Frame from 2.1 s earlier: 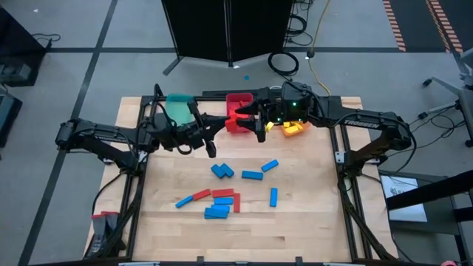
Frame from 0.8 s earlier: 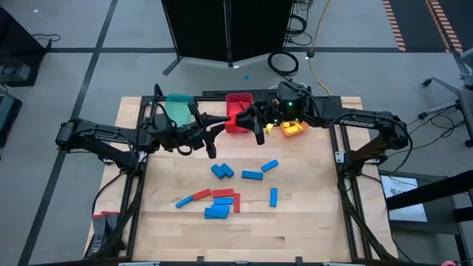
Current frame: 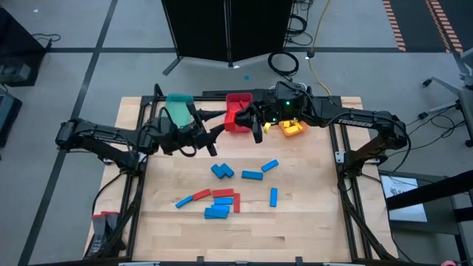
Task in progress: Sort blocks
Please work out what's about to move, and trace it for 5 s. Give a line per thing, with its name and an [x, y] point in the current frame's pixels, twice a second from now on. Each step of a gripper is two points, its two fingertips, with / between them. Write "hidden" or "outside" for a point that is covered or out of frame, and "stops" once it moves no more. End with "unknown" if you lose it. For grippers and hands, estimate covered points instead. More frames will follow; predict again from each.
red block: [230, 120] [242, 101] [241, 106] stops
red block: [202, 194] [202, 194] [202, 194] [202, 194] [202, 194] [202, 194] [202, 194] [202, 194] [202, 194] [202, 194] [205, 180]
robot's left gripper: [226, 111]/[230, 121] [196, 102]/[202, 112] [188, 107]/[194, 117] [187, 108]/[193, 118] [187, 108]/[193, 118] [194, 120]/[198, 130] [189, 158]/[192, 165] [189, 179]/[193, 187] [196, 186]/[199, 194] [199, 189]/[201, 197] [198, 192]/[199, 196]
robot's right gripper: [229, 120]/[229, 119] [242, 101]/[243, 100] [242, 104]/[243, 104] [245, 103]/[247, 103] [239, 101]/[244, 98] [257, 133]/[258, 128] [267, 170]/[268, 162] [275, 175]/[276, 167] stops

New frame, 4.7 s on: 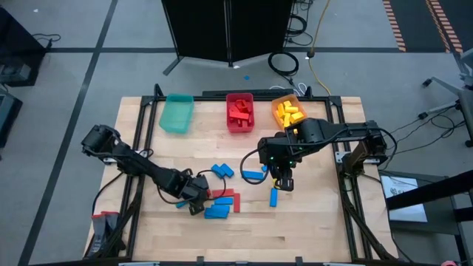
red block: [202, 194] [208, 171] [214, 147] [217, 125] [217, 127] [216, 130] [216, 131] [219, 126] [222, 119] [225, 112] [236, 87]
robot's left gripper: [198, 190]/[201, 198] [198, 192]/[199, 196] [211, 167]/[213, 171] [217, 123]/[219, 129] [219, 127]/[220, 134] [218, 128]/[219, 135] [219, 129]/[219, 136] [219, 129]/[219, 136] [219, 130]/[219, 137] [214, 113]/[222, 134] [202, 117]/[211, 134]
robot's right gripper: [275, 175]/[275, 167] [275, 175]/[275, 167] [265, 154]/[266, 145] [261, 134]/[261, 123] [229, 142]/[229, 119] [218, 135]/[219, 112] [208, 143]/[208, 121] [209, 138]/[209, 125] [209, 135]/[209, 128] [215, 115]/[216, 108] [233, 81]/[235, 76]

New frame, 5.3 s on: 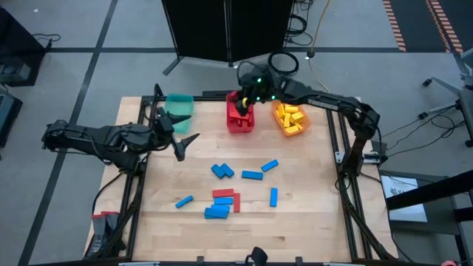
red block: [236, 99] [236, 108] [235, 110] stops
robot's left gripper: [191, 117]/[199, 133] [185, 123]/[194, 136] [184, 123]/[194, 135] [192, 132]/[198, 147] [207, 158]/[208, 174] [223, 170]/[224, 187] [219, 175]/[221, 191] [220, 179]/[222, 194] [223, 181]/[225, 194] [225, 186]/[226, 198] [223, 189]/[223, 197]
robot's right gripper: [230, 97]/[232, 94] [232, 115]/[234, 113] [239, 120]/[242, 116] [225, 114]/[230, 107] [251, 138]/[246, 131] [275, 150]/[272, 135] [277, 154]/[274, 138] stops

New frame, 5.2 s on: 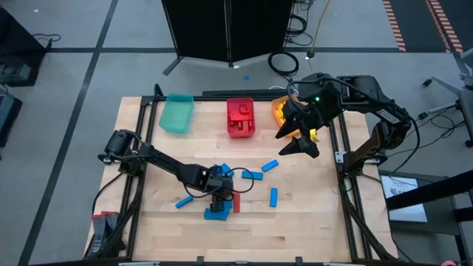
red block: [225, 193] [228, 163] [224, 131] [222, 119] [223, 120] [223, 121] [223, 122] [224, 123] [230, 107] [236, 92] [238, 94]
robot's left gripper: [223, 190]/[223, 196] [228, 165]/[230, 171] [224, 119]/[227, 126] [223, 116]/[226, 125] [224, 116]/[226, 125] [224, 118]/[227, 127] [224, 118]/[227, 127] [225, 119]/[228, 130] [217, 111]/[229, 132] [201, 115]/[210, 133] [183, 114]/[192, 130]
robot's right gripper: [280, 155]/[276, 140] [282, 152]/[276, 135] [264, 129]/[260, 107] [230, 127]/[225, 102] [221, 130]/[216, 106] [221, 130]/[216, 109] [221, 127]/[218, 116] [221, 127]/[219, 118] [221, 115]/[220, 107] [236, 91]/[237, 84] [233, 98]/[235, 94]

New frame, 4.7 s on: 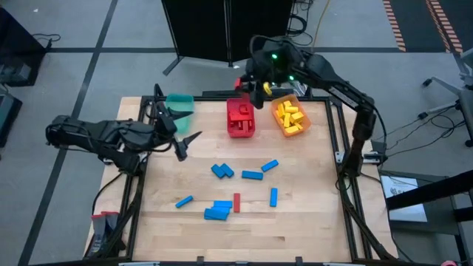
red block: [239, 86] [238, 100] [237, 110] [236, 113] stops
robot's left gripper: [192, 112]/[201, 131] [181, 117]/[190, 133] [182, 122]/[190, 137] [181, 122]/[190, 137] [183, 125]/[191, 140] [191, 134]/[198, 150] [182, 134]/[189, 149] [181, 135]/[187, 150] [179, 135]/[185, 150] [177, 134]/[183, 149] [175, 129]/[183, 143]
robot's right gripper: [236, 88]/[237, 82] [234, 106]/[235, 102] [233, 123]/[234, 119] [232, 124]/[236, 117] [248, 148]/[245, 143] [253, 185]/[247, 173] [237, 197]/[229, 188] [239, 207]/[231, 200] [239, 202]/[235, 198] [237, 192]/[236, 190] [231, 116]/[231, 114]

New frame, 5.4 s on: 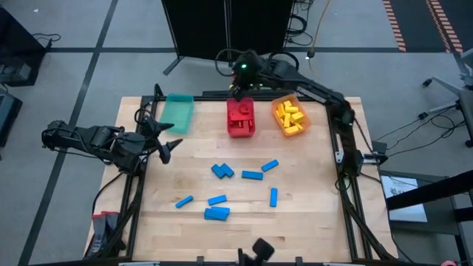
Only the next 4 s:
robot's left gripper: [174, 125]/[182, 139] [173, 125]/[182, 138] [173, 125]/[181, 139] [181, 135]/[188, 150] [206, 151]/[207, 168] [215, 161]/[213, 176] [217, 161]/[216, 176] [213, 146]/[214, 163] [211, 145]/[213, 162]
robot's right gripper: [238, 81]/[239, 79] [236, 111]/[237, 110] [236, 115]/[239, 111] [237, 117]/[238, 112] [259, 112]/[260, 104] [266, 127]/[266, 120] [270, 128]/[272, 120] [277, 164]/[276, 158] [266, 169]/[265, 163]

